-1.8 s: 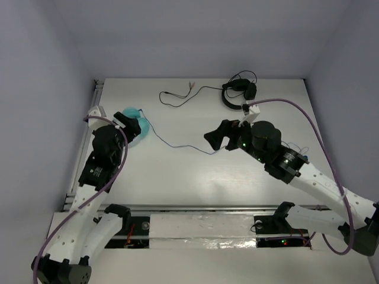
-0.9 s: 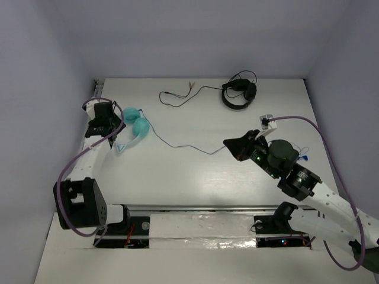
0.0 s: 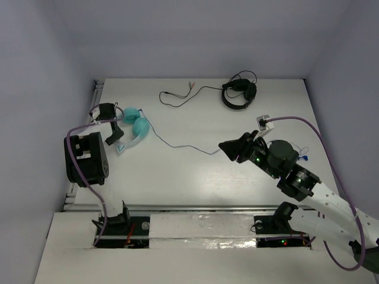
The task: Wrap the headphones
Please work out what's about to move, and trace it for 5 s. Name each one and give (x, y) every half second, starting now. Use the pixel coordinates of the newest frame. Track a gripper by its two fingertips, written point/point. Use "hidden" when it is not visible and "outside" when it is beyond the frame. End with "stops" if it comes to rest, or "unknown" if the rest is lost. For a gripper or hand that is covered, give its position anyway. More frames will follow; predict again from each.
teal cat-ear headphones: (132, 128) (140, 125) (147, 114) (153, 105) (156, 101) (164, 102) (168, 105) (174, 117) (186, 143) (190, 159) (195, 164)
thin blue headphone cable: (224, 147) (229, 146) (233, 143) (237, 141) (236, 141) (237, 142) (233, 150) (235, 159) (242, 164) (239, 165) (238, 164)
robot's left gripper: (113, 143)/(118, 139) (120, 135)/(122, 133) (126, 112)/(128, 111) (135, 111)/(137, 110) (139, 108)/(140, 107) (150, 110)/(151, 109) (152, 111)/(153, 110) (147, 124)/(149, 122) (166, 145)/(169, 145) (172, 153)/(174, 154) (178, 156)/(180, 157)
robot's right gripper: (219, 143)/(223, 142) (219, 143)/(219, 143) (190, 143)/(203, 136) (181, 142)/(193, 133) (192, 137)/(200, 132) (189, 141)/(189, 141) (176, 164)/(176, 164) (177, 179)/(177, 179) (186, 168)/(186, 168) (207, 151)/(207, 151) (214, 138)/(219, 135)

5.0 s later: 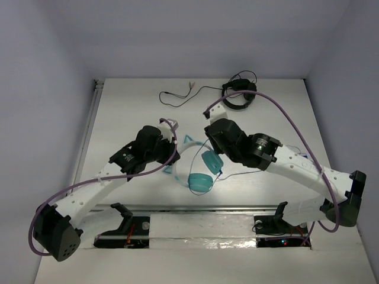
teal cat-ear headphones: (195, 164) (195, 157) (197, 149) (198, 142) (200, 127) (193, 106) (182, 108) (182, 121) (191, 147) (197, 161) (201, 168)
thin blue headphone cable: (238, 164) (236, 163) (235, 159) (234, 154) (232, 145) (225, 136) (219, 144) (221, 151) (227, 159) (228, 163) (229, 165)
robot's left gripper: (178, 156)/(180, 157) (177, 148)/(180, 149) (178, 137)/(180, 137) (177, 132)/(180, 132) (178, 120)/(180, 120) (169, 102)/(171, 102) (152, 105)/(155, 104) (154, 126)/(157, 125) (171, 144)/(173, 144) (176, 158)/(179, 159) (179, 162)/(182, 162)
robot's right gripper: (214, 138)/(220, 135) (215, 139)/(224, 136) (208, 147)/(218, 143) (207, 149)/(214, 146) (203, 156)/(206, 155) (194, 173)/(194, 173) (193, 183)/(193, 183) (192, 183)/(192, 183) (193, 165)/(193, 165) (208, 135)/(208, 135) (216, 131)/(216, 131)

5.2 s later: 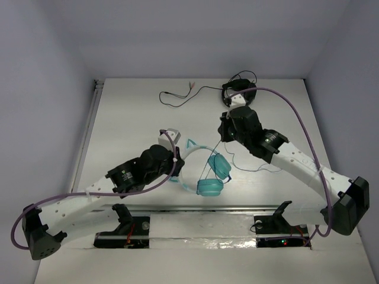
teal cat-ear headphones: (203, 169) (205, 162) (208, 145) (205, 126) (201, 107) (187, 97) (184, 116) (193, 151) (198, 166) (197, 164) (198, 162)
thin blue headphone cable: (229, 166) (225, 162) (227, 151) (225, 139) (220, 129) (208, 127) (197, 137) (204, 157) (210, 162) (212, 160) (213, 157)
robot's left gripper: (181, 161)/(184, 162) (184, 152)/(186, 152) (186, 137)/(189, 137) (182, 120)/(185, 120) (175, 106)/(178, 105) (161, 97)/(164, 96) (160, 121)/(163, 120) (169, 151)/(172, 151) (176, 162)/(179, 162) (172, 155)/(175, 156) (175, 152)/(178, 153)
robot's right gripper: (220, 128)/(220, 128) (218, 132)/(218, 132) (210, 142)/(212, 141) (207, 155)/(209, 154) (209, 165)/(211, 165) (196, 193)/(196, 193) (190, 186)/(190, 186) (195, 157)/(195, 157) (209, 132)/(209, 132) (220, 128)/(222, 127) (221, 130)/(226, 130)

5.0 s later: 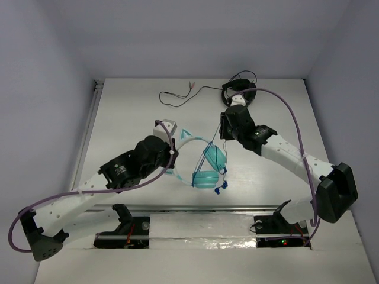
teal cat-ear headphones: (198, 162) (199, 159) (201, 154) (204, 143) (206, 121) (211, 111) (204, 101) (199, 116) (201, 145) (206, 148) (205, 156)
thin blue headphone cable: (213, 157) (212, 159) (211, 154) (211, 144) (212, 125) (214, 117) (205, 112) (201, 126) (203, 147) (207, 148) (207, 154)
robot's left gripper: (175, 152)/(178, 153) (174, 146)/(177, 147) (181, 146)/(184, 147) (180, 133)/(184, 134) (179, 114)/(183, 114) (185, 105)/(189, 105) (175, 96)/(179, 96) (172, 116)/(175, 116) (178, 142)/(181, 142) (182, 148)/(185, 147) (182, 152)/(185, 152)
robot's right gripper: (221, 130)/(226, 130) (216, 137)/(221, 137) (217, 125)/(217, 125) (213, 144)/(213, 144) (206, 154)/(206, 154) (200, 155)/(201, 155) (200, 164)/(200, 164) (195, 171)/(195, 171) (189, 140)/(189, 140) (198, 129)/(198, 129) (201, 114)/(206, 121)

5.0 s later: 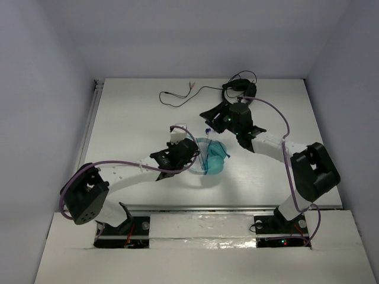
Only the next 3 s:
robot's left gripper: (182, 152)/(185, 152) (182, 154)/(185, 154) (186, 149)/(189, 149) (184, 145)/(189, 145) (174, 138)/(188, 137) (154, 124)/(178, 121) (131, 130)/(155, 125)
robot's right gripper: (201, 114)/(206, 121) (207, 110)/(210, 113) (235, 105)/(242, 110) (241, 117)/(256, 124) (249, 118)/(264, 124) (253, 126)/(268, 132) (258, 130)/(274, 138)

